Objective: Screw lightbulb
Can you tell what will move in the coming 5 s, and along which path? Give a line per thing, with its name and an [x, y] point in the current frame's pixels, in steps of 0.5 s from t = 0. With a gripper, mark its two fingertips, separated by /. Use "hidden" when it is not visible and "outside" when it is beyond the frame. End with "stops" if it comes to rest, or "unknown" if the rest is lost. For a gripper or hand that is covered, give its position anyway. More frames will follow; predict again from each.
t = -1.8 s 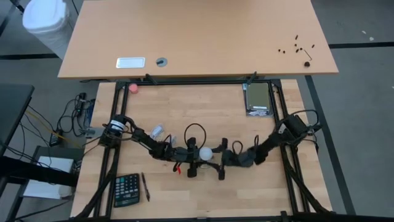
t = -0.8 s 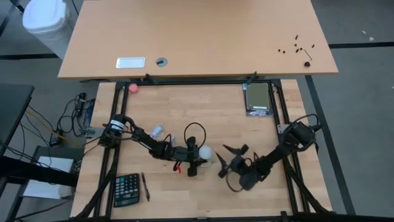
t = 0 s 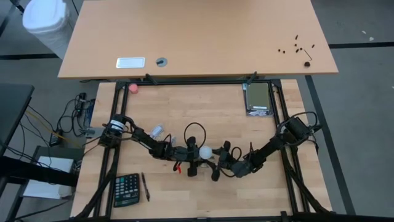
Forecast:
white light bulb: [206, 153] [206, 153] [205, 153] [205, 153] [205, 153] [206, 153] [205, 157] [205, 156] [206, 154] [210, 150] [220, 141]
robot's right gripper: [203, 158]/[206, 150] [218, 152]/[224, 145] [202, 160]/[205, 151] [220, 148]/[226, 142] [207, 159]/[211, 151] [206, 156]/[210, 148] [210, 160]/[214, 151] [204, 162]/[207, 152] [202, 157]/[204, 148] [202, 155]/[205, 148] [216, 145]/[220, 139]

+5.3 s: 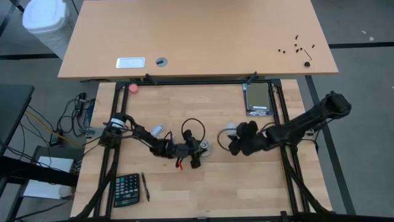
white light bulb: [231, 130] [232, 133] [233, 135] [232, 141] [230, 147] [229, 150] [229, 148] [231, 144] [232, 142] [231, 143] [229, 146]
robot's left gripper: [204, 142]/[206, 149] [205, 140]/[207, 147] [205, 139]/[207, 147] [202, 137]/[205, 149] [201, 138]/[203, 152] [199, 134]/[200, 149] [190, 131]/[190, 148] [174, 148]/[168, 164] [168, 151]/[161, 165] stops
robot's right gripper: [228, 136]/[232, 132] [234, 143]/[238, 140] [234, 147]/[238, 143] [234, 146]/[240, 140] [232, 141]/[236, 133] [233, 139]/[237, 131] [239, 148]/[242, 137] [244, 154]/[245, 145] [251, 159]/[250, 151] stops

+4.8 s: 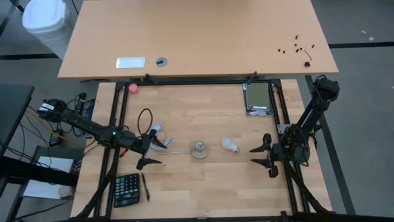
robot's left gripper: [167, 149]/[162, 163] [163, 146]/[158, 160] [158, 141]/[152, 156] [154, 141]/[148, 156] [155, 136]/[150, 151] [156, 131]/[153, 146] stops
robot's right gripper: [251, 160]/[249, 152] [252, 155]/[251, 147] [247, 139]/[249, 131] [249, 118]/[253, 113] [262, 96]/[267, 95] [268, 91]/[274, 91] stops

